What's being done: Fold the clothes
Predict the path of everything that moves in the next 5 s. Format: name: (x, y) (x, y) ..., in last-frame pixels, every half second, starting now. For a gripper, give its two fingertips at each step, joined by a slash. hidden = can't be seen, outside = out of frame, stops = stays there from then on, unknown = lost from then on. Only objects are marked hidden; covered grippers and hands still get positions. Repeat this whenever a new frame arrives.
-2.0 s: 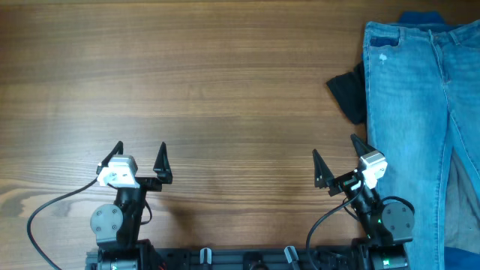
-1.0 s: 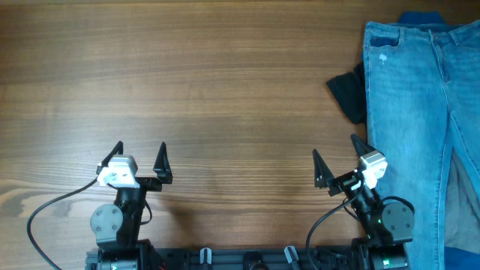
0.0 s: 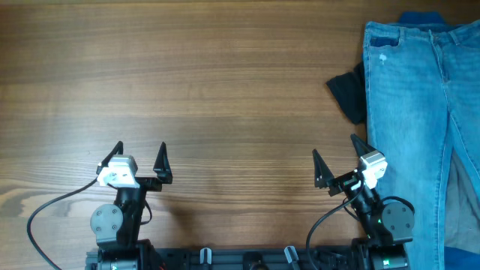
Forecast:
light blue jeans: (421, 126) (421, 126) (421, 126) (421, 126) (421, 126) (421, 126) (421, 126) (421, 126) (422, 126) (418, 120) (285, 156)
robot's left gripper: (122, 142)/(162, 143) (121, 142)/(161, 143) (117, 144)/(156, 142) (122, 136)/(163, 142) (112, 127)/(153, 120) (120, 117)/(158, 105) (121, 117)/(158, 105) (121, 117)/(158, 105) (121, 117)/(158, 105) (117, 107)/(152, 96) (47, 94)/(96, 76)
robot's right gripper: (315, 151)/(351, 136) (315, 151)/(351, 136) (314, 152)/(350, 136) (319, 149)/(356, 131) (314, 113)/(350, 107) (323, 59)/(354, 60) (354, 68)/(377, 73) (366, 82)/(378, 84) (383, 73)/(383, 73) (382, 34)/(383, 34) (182, 116)/(192, 105)

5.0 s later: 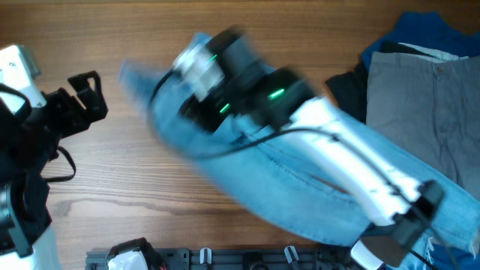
light blue jeans: (285, 156) (258, 154) (258, 154) (258, 154) (178, 150) (138, 156) (138, 155) (139, 153) stops
robot's left gripper: (47, 94)/(96, 76) (94, 84)/(122, 78) (177, 88)/(177, 88) (181, 92)/(181, 92) (42, 131)/(42, 131) (74, 87)/(77, 85) (105, 94)/(113, 90) (105, 98)/(115, 93) (35, 109)/(51, 97) (10, 142)/(14, 134) (91, 145)/(91, 145)
robot's right gripper: (182, 116)/(192, 105) (280, 49)/(303, 47) (327, 50)/(345, 57) (331, 51)/(348, 57) (332, 52)/(350, 59) (307, 85)/(310, 85) (294, 92)/(294, 92) (310, 54)/(310, 54) (332, 30)/(336, 31) (330, 71)/(336, 72) (296, 97)/(300, 98)

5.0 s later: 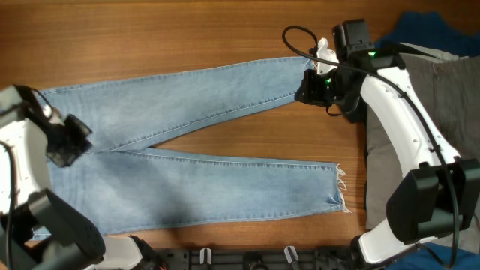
light blue jeans: (139, 151) (139, 150) (148, 136) (157, 122) stops
robot's left gripper: (91, 145)/(91, 145) (126, 152)/(126, 152) (146, 115)/(148, 114) (126, 113)/(138, 105) (102, 135)/(123, 122) (78, 152)/(100, 130) (74, 154)/(104, 124) (88, 174)/(114, 146) (31, 209)/(39, 175) (32, 211)/(35, 193) (33, 199)/(33, 198)
robot's right gripper: (296, 97)/(300, 98) (296, 96)/(300, 97) (300, 95)/(305, 96) (324, 72)/(334, 72) (327, 77)/(339, 78) (326, 79)/(340, 79) (324, 86)/(344, 88) (322, 103)/(339, 109) (325, 111)/(343, 118) (325, 109)/(343, 115) (339, 121)/(361, 133)

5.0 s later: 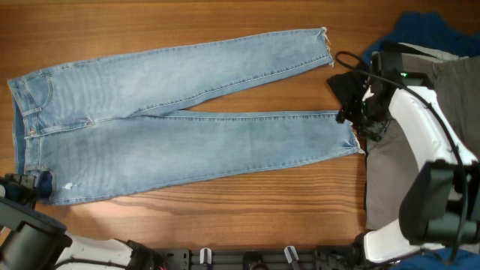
light blue jeans: (159, 120) (159, 122) (160, 123) (173, 118) (161, 121) (166, 127) (149, 126) (141, 130) stops
robot's left gripper: (33, 199)/(33, 198) (34, 198)/(34, 198) (15, 192)/(15, 192) outside outside outside (2, 191)/(2, 190) (3, 179)/(9, 161) (37, 156)/(44, 146) (104, 123)/(114, 117) (119, 121)/(132, 116)
robot's right gripper: (339, 121)/(361, 133) (339, 144)/(355, 153) (355, 129)/(356, 130) (387, 70)/(387, 70) (351, 56)/(352, 56) (360, 50)/(361, 50) (326, 37)/(326, 37) (288, 31)/(299, 36) (306, 48)/(324, 52) (300, 48)/(316, 50) (304, 57)/(304, 57)

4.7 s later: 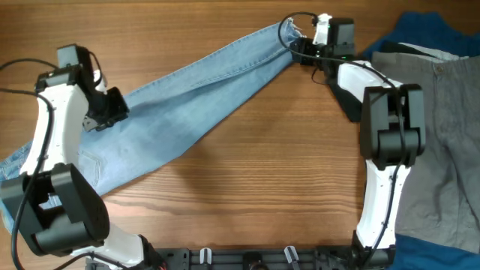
robot's left gripper: (114, 121)/(124, 117) (117, 122)/(132, 116) (124, 128)/(127, 127) (123, 128)/(128, 126) (124, 129)/(130, 127) (136, 126)/(136, 126) (167, 134)/(178, 131) (168, 115)/(175, 114) (161, 120)/(168, 119) (144, 150)/(153, 145) (116, 161)/(116, 161)
robot's right gripper: (290, 47)/(305, 48) (323, 77)/(328, 79) (304, 90)/(304, 90) (287, 87)/(288, 87) (293, 57)/(293, 57) (311, 74)/(312, 74) (272, 65)/(273, 65) (294, 67)/(296, 68) (278, 101)/(283, 101) (278, 111)/(283, 111) (282, 95)/(289, 95)

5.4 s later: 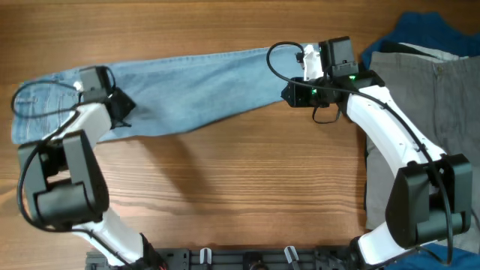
light blue jeans: (157, 94) (152, 100) (151, 101) (151, 101) (138, 120) (132, 127) (130, 129) (143, 125) (205, 102) (215, 99) (208, 108)
robot's left gripper: (121, 110)/(121, 110) (84, 133)/(98, 118) (28, 174)/(33, 165) (91, 107)/(101, 100) (112, 146)/(116, 141) (76, 153)/(87, 142) (82, 120)/(96, 106) (72, 114)/(88, 98) (68, 113)/(86, 98) (56, 108)/(78, 92) (56, 109)/(78, 92)
robot's right gripper: (284, 95)/(291, 95) (294, 90)/(309, 91) (315, 65)/(336, 69) (312, 75)/(330, 81) (316, 83)/(326, 87) (291, 94)/(305, 97) (274, 102)/(287, 103) (318, 88)/(319, 89) (359, 11)/(360, 11) outside (251, 41)/(251, 41)

